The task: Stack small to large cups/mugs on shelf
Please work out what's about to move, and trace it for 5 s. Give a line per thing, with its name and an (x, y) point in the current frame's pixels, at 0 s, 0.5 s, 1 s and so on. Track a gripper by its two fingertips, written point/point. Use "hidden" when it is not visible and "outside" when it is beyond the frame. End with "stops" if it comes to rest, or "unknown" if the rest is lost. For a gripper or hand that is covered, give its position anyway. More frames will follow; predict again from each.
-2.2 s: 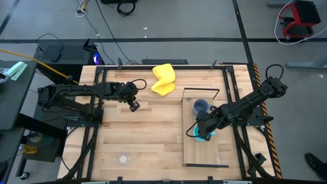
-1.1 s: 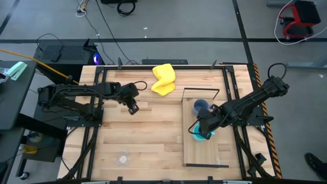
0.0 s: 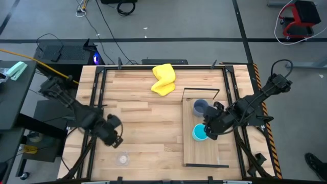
clear glass cup: (123, 159) (123, 159) (123, 159) (122, 159) (122, 159) (122, 160) (123, 161) (123, 162) (123, 162) (127, 155) (143, 144)
robot's left gripper: (116, 136)/(116, 136) (117, 154)/(117, 154) (115, 153)/(116, 153) (116, 151)/(117, 153) (116, 153)/(119, 155) (117, 154)/(119, 156) (119, 158)/(121, 160) (118, 156)/(120, 158) (118, 158)/(120, 159) (124, 153)/(124, 153) (141, 142)/(141, 142)

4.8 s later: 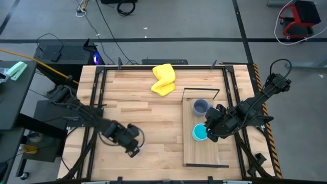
clear glass cup: (132, 145) (159, 143) (169, 143) stops
robot's left gripper: (133, 146)/(133, 146) (153, 137)/(153, 137) (165, 135)/(165, 136) (164, 137)/(164, 137) (167, 137)/(167, 138) (167, 138)/(167, 138) (167, 137)/(167, 139) (163, 133)/(164, 137) (148, 118)/(150, 122) (127, 118)/(130, 121) (131, 122)/(134, 124)
robot's right gripper: (204, 126)/(205, 123) (212, 128)/(214, 125) (216, 131)/(217, 128) (216, 130)/(218, 128) (216, 130)/(218, 128) (216, 130)/(218, 128) (216, 130)/(217, 128) (214, 133)/(215, 131) (204, 132)/(205, 129) (187, 123)/(188, 120) (174, 130)/(174, 128)

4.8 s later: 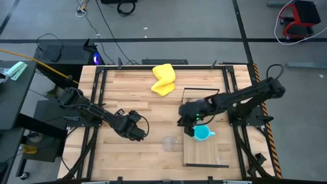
robot's left gripper: (130, 121)/(132, 124) (132, 122)/(134, 124) (135, 123)/(137, 125) (137, 123)/(139, 126) stops
robot's right gripper: (178, 126)/(178, 123) (170, 140)/(169, 136) (167, 140)/(167, 136) (170, 137)/(170, 133) (171, 139)/(171, 135) (170, 139)/(170, 135) (171, 140)/(171, 135) (171, 138)/(171, 136) (170, 135)/(170, 134) (167, 137)/(167, 136) (174, 136)/(174, 136)

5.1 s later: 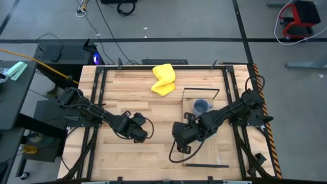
robot's left gripper: (138, 124)/(140, 127) (140, 123)/(142, 126) (141, 122)/(143, 125) (142, 123)/(144, 126) (142, 123)/(144, 126) (142, 123)/(144, 126) (142, 122)/(144, 126) (142, 122)/(144, 126) (143, 123)/(145, 126) (144, 127)/(146, 130) (151, 137)/(151, 141)
robot's right gripper: (178, 135)/(178, 135) (196, 141)/(196, 141) (205, 145)/(205, 145) (205, 146)/(205, 146) (207, 147)/(207, 147) (205, 148)/(206, 146) (206, 149)/(207, 147) (206, 149)/(208, 146) (209, 149)/(210, 146) (205, 158)/(206, 154) outside/(218, 183)

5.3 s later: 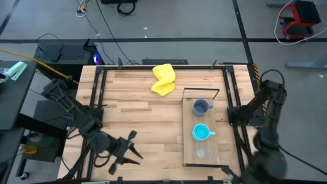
robot's left gripper: (144, 157)/(141, 163) (142, 125)/(140, 130) (119, 106)/(117, 110) (118, 108)/(116, 112) (125, 111)/(124, 114) (128, 110)/(127, 114) stops
robot's right gripper: outside (224, 146)/(219, 143) (251, 114)/(247, 110) (245, 118)/(241, 115) (229, 124)/(226, 121) (220, 129)/(217, 126) (215, 132)/(212, 129) stops

